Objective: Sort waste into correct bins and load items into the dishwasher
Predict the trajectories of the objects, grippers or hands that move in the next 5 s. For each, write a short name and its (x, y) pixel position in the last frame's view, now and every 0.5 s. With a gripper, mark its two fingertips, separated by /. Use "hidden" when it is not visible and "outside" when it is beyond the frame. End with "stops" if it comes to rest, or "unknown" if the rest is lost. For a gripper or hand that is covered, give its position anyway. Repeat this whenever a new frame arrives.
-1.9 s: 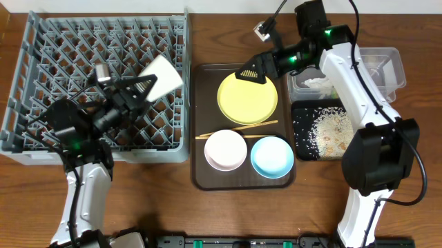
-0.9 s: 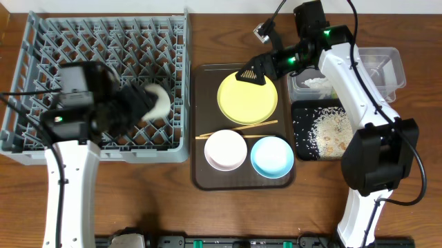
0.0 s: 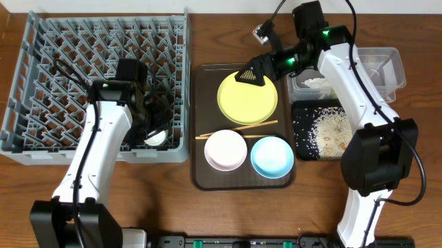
white cup: (156, 134) (158, 133) (160, 133) (163, 133) (167, 132) (167, 132) (167, 132) (167, 132) hidden hidden hidden
robot's left gripper: (144, 134)/(163, 124) (148, 133)/(167, 123) (148, 132)/(167, 123) (148, 129)/(168, 121) (146, 133)/(172, 121) (148, 118)/(175, 107) (187, 99)/(215, 93) (198, 97)/(225, 93) (193, 126)/(218, 129) (198, 141)/(220, 146) (203, 150)/(217, 154)
robot's right gripper: (235, 78)/(250, 72) (234, 79)/(249, 72) (231, 81)/(245, 74) (231, 81)/(245, 74) (231, 81)/(245, 74) (239, 75)/(258, 69) (319, 36)/(354, 41) (323, 42)/(359, 50) (311, 47)/(346, 54) (309, 49)/(343, 56) (309, 49)/(343, 56)

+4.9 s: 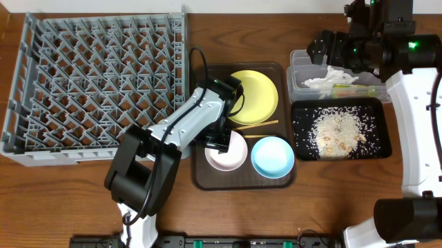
pink bowl: (226, 149) (229, 150) (231, 150) (228, 145) (210, 120) (179, 80) (148, 39) (139, 24) (143, 28) stops
robot's left gripper: (200, 148)/(218, 152) (208, 152)/(214, 154) (210, 153)/(215, 154) (212, 153)/(213, 153) (194, 124)/(195, 124) (158, 75)/(159, 75) (122, 31)/(123, 31) (123, 27)/(124, 27) (129, 31)/(130, 32) (137, 30)/(138, 30) (132, 26)/(134, 26)

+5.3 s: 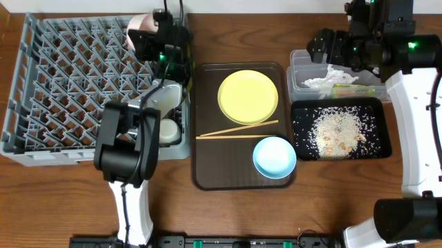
pink bowl: (142, 32) (152, 34) (162, 37) (164, 50) (162, 54) stops
robot's left gripper: (131, 36)/(132, 36) (139, 37)/(140, 38) (145, 39)/(158, 41) (159, 50)/(172, 53) (164, 53)/(182, 55) (168, 65)/(193, 68) (182, 107)/(207, 107) (182, 118)/(207, 116) (181, 126)/(207, 124) (185, 129)/(210, 128) (182, 133)/(207, 133)

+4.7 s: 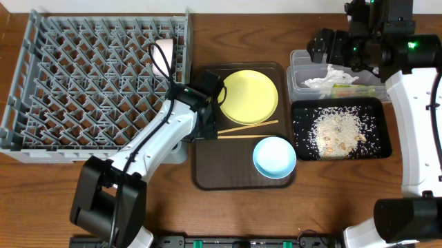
light blue bowl: (274, 158) (274, 158) (274, 158) (274, 158) (274, 158) (273, 156) (271, 152) (266, 144) (215, 113) (136, 70) (136, 71)
robot's left gripper: (181, 134)/(206, 133) (182, 133)/(207, 133) (193, 126)/(222, 128) (229, 135)/(263, 135) (239, 146)/(266, 143) (246, 153)/(263, 151) (253, 158)/(257, 157) (251, 153)/(252, 153) (185, 102)/(186, 102) (119, 68)/(121, 68) (124, 69)/(125, 69)

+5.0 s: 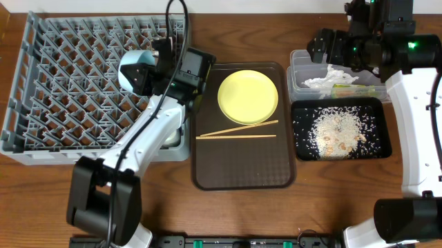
light blue bowl: (136, 71) (142, 75) (146, 83) (149, 88) (157, 95) (162, 99) stops
robot's left gripper: (124, 69)/(125, 69) (131, 71)/(132, 71) (133, 80)/(134, 80) (135, 84)/(136, 84) (145, 85)/(160, 91) (154, 86)/(176, 96) (175, 78)/(206, 82) (209, 73)/(242, 74) (224, 92)/(254, 93) (215, 102)/(236, 94) (217, 114)/(233, 105)

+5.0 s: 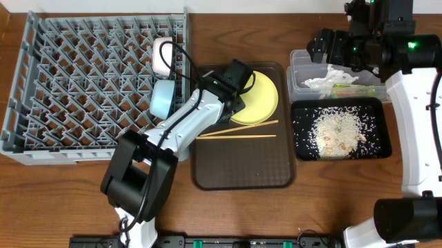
robot's left gripper: (217, 114)/(233, 105) (222, 118)/(236, 110) (223, 122)/(234, 116) (227, 119)/(231, 116) (228, 116)/(229, 115) (218, 96)/(219, 96) (213, 91)/(220, 90) (212, 91)/(230, 87) (212, 100)/(230, 95) (217, 104)/(229, 99) (226, 104)/(227, 103)

